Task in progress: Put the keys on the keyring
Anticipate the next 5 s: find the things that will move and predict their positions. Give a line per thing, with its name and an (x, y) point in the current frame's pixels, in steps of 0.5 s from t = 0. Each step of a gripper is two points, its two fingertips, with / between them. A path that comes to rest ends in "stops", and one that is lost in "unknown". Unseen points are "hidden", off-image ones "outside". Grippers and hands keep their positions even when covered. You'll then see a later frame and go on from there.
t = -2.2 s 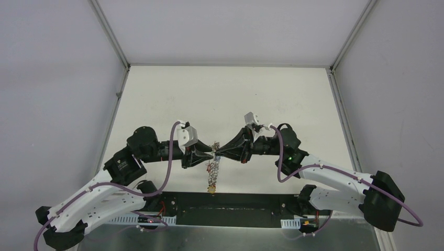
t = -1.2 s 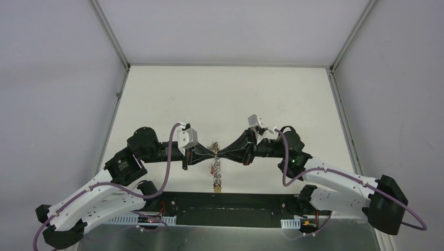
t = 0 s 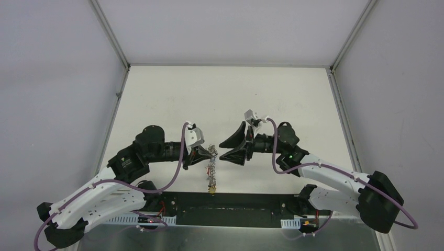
robot's right gripper: (219, 157)/(219, 146) (215, 158)/(215, 154) (214, 156)/(214, 156) (215, 159)/(215, 159) (216, 160)/(216, 160) (216, 161)/(216, 161) (216, 161)/(216, 158) (221, 145)/(225, 131) (250, 127)/(266, 134) (279, 139)/(296, 150) (291, 141)/(303, 148)

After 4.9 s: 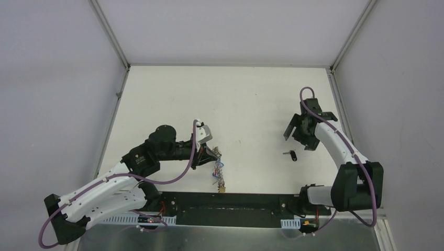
key with black tag: (291, 155) (291, 155) (291, 155) (284, 149) (260, 131) (263, 135) (252, 147) (236, 162) (226, 164) (224, 162) (224, 161)
robot's right gripper: (288, 139)/(304, 148) (293, 146)/(298, 149) (294, 149)/(294, 149) (287, 142)/(287, 142) (262, 124)/(262, 124) (266, 129)/(266, 129) (254, 141)/(254, 141) (234, 157)/(234, 157) (224, 160)/(224, 160) (222, 158)/(222, 158) (223, 156)/(223, 156)

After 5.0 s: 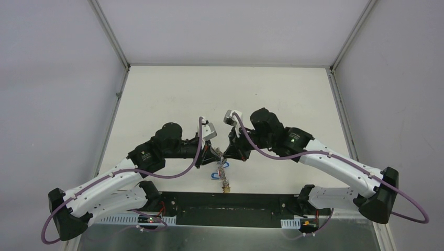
robot's right gripper: (223, 155)/(223, 155) (222, 155)/(222, 155) (224, 153)/(224, 153) (224, 154)/(224, 154) (228, 150)/(234, 143) (229, 158)/(234, 142) (222, 159)/(223, 147) (223, 165)/(224, 153) (223, 165)/(224, 152) (223, 164)/(224, 151) (221, 155)/(227, 135)

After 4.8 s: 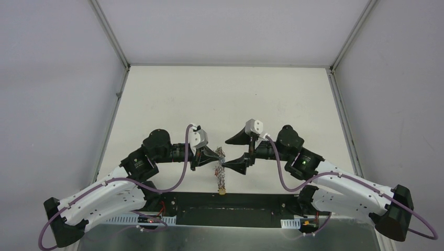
metal keyring with tagged keys: (221, 170) (218, 167) (219, 171) (220, 173) (220, 172) (221, 171) (220, 171) (220, 172) (221, 172) (225, 174) (230, 177)
key with black tag: (223, 166) (219, 163) (221, 165) (222, 167) (223, 166) (223, 166) (223, 166) (223, 167) (225, 168) (229, 170) (234, 174)
robot's right gripper: (222, 163)/(225, 143) (228, 140)/(234, 125) (225, 161)/(224, 150) (221, 162)/(221, 157) (220, 160)/(220, 160) (224, 162)/(223, 151) (222, 162)/(222, 157) (221, 160)/(221, 160) (223, 161)/(223, 161) (228, 161)/(228, 161) (232, 166)/(232, 166)

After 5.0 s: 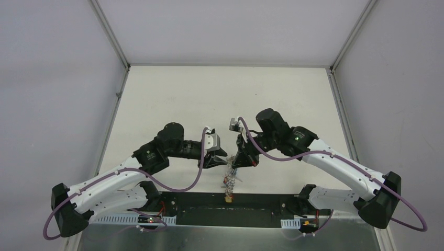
metal keyring with tagged keys: (230, 178) (229, 178) (229, 178) (226, 172) (226, 168) stops
key with black tag: (234, 175) (236, 176) (236, 175) (231, 167) (228, 161) stops
robot's left gripper: (228, 156)/(228, 162) (232, 164)/(232, 165) (232, 166)/(232, 166) (228, 161)/(228, 161) (226, 155)/(226, 155) stops
robot's right gripper: (232, 166)/(232, 166) (232, 166)/(232, 166) (232, 167)/(232, 167) (232, 163)/(234, 152) (230, 157)/(231, 151) (229, 154)/(229, 154) (231, 157)/(231, 157) (231, 162)/(233, 155) (233, 160)/(233, 152) (227, 156)/(228, 152) (227, 155)/(227, 155)

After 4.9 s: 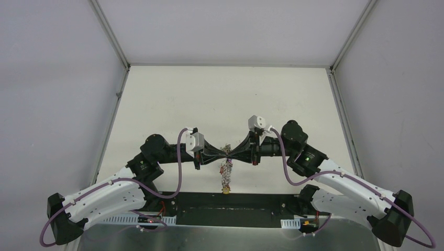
metal keyring with tagged keys: (226, 168) (230, 171) (233, 173) (236, 175) (236, 175) (235, 176) (233, 172) (232, 169) (231, 171) (230, 173) (231, 174)
key with black tag: (229, 162) (234, 166) (237, 170) (241, 171) (241, 171) (241, 171) (237, 168) (234, 165) (234, 167) stops
robot's left gripper: (226, 154)/(226, 154) (224, 150)/(225, 157) (230, 157)/(231, 165) (236, 157)/(237, 162) (238, 160)/(238, 162) (239, 163)/(239, 163) (231, 161)/(231, 161) (230, 158)/(230, 158) (231, 160)/(231, 160) (231, 161)/(231, 161) (228, 157)/(228, 162)
robot's right gripper: (227, 155)/(227, 155) (231, 160)/(231, 160) (236, 160)/(236, 160) (239, 163)/(239, 163) (238, 162)/(238, 162) (238, 163)/(238, 163) (237, 160)/(239, 153) (234, 159)/(235, 154) (231, 161)/(232, 158) (231, 162)/(231, 162) (232, 163)/(232, 163)

